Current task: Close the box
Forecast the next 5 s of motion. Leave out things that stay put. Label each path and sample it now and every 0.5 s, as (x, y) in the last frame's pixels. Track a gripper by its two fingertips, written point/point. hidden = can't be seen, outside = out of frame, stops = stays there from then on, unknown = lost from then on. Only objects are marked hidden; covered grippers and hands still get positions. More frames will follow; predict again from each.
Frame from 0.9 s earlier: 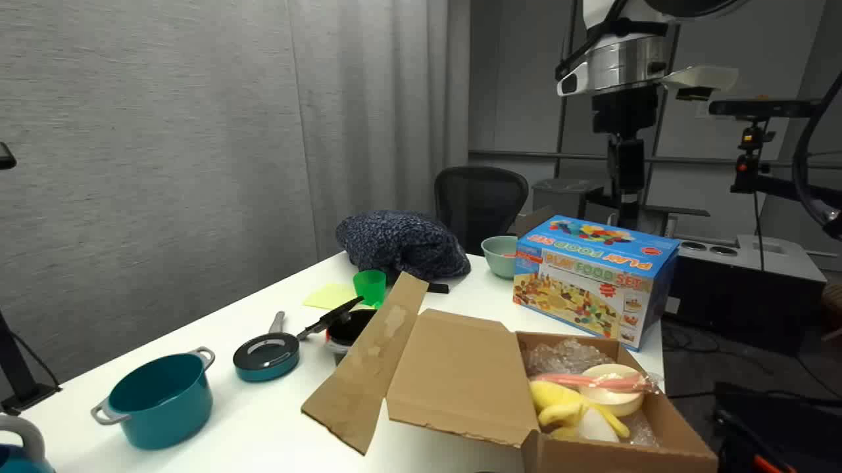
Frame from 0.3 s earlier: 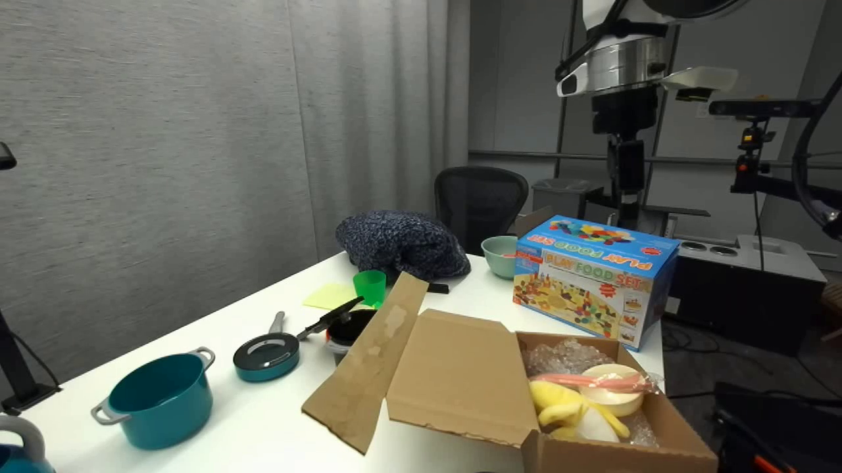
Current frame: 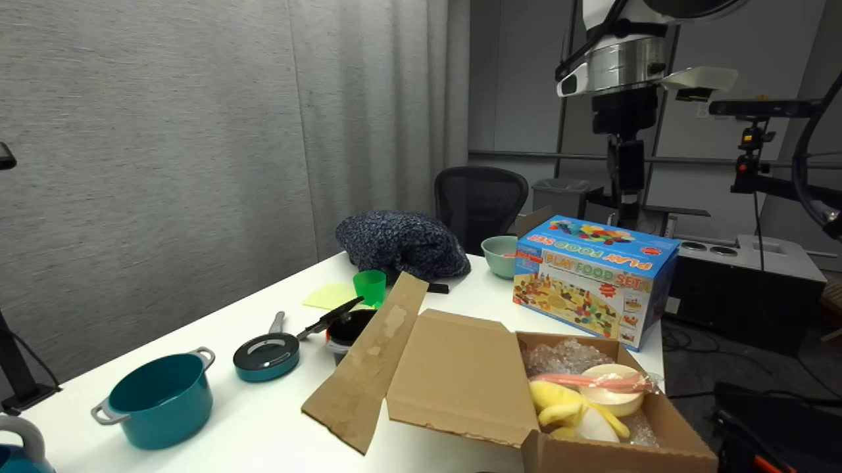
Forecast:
gripper: (621, 202)/(628, 218) (593, 209)/(591, 222) (526, 222)/(506, 233) (528, 222)/(509, 232) (469, 215)/(442, 225) (412, 253)/(372, 262) (409, 255)/(363, 274) (426, 273)/(379, 297) (416, 283)/(369, 307) (419, 293)/(371, 318) (424, 299)/(378, 327)

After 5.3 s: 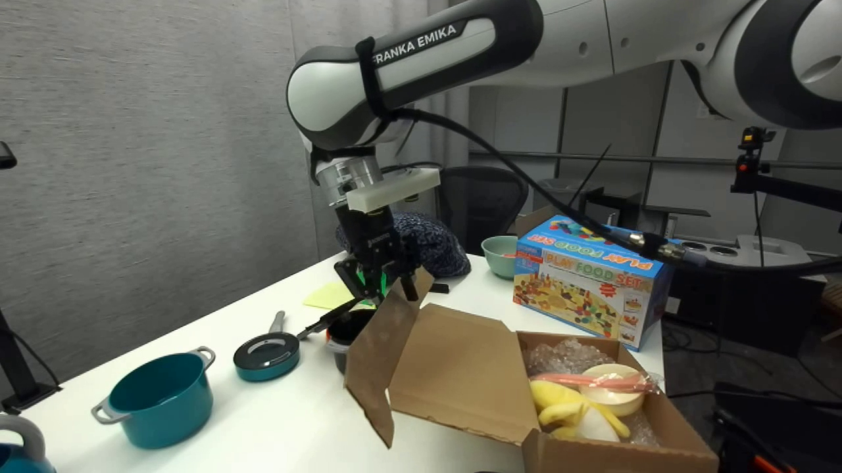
brown cardboard box: (531, 385) (530, 356) (528, 328) (530, 307) (539, 302) (520, 306) (492, 311) (465, 317) (461, 321) (461, 354) (460, 356)
gripper: (415, 299)/(389, 316) (415, 283)/(411, 285) (429, 237)/(428, 237) (429, 224)/(428, 225) (452, 230)/(452, 230) (452, 228)/(452, 229) (411, 221)/(410, 222) (418, 228)/(417, 229) (430, 216)/(426, 229) (434, 180)/(434, 194) (413, 176)/(407, 183)

